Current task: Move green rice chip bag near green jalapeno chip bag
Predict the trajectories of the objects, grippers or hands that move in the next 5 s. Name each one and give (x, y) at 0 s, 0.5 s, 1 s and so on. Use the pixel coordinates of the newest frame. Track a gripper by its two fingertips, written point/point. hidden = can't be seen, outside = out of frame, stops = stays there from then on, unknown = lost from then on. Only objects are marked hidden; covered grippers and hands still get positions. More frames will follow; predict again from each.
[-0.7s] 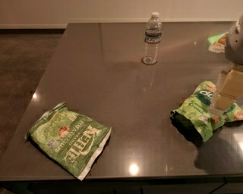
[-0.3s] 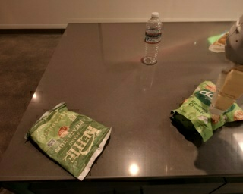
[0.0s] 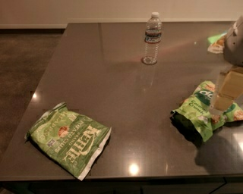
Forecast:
green rice chip bag: (207, 110) (207, 110) (207, 110) (207, 110) (207, 111) (207, 111) (194, 110) (175, 110) (157, 115) (141, 118) (133, 120)
robot gripper: (208, 50)/(213, 113) (199, 64)/(213, 122) (192, 74)/(214, 130) (186, 86)/(213, 134) (186, 100)/(207, 131) (187, 102)/(199, 122) (177, 100)/(186, 116) (162, 98)/(168, 114) (145, 101)/(151, 118) (128, 103)/(134, 120) (120, 101)/(126, 120)

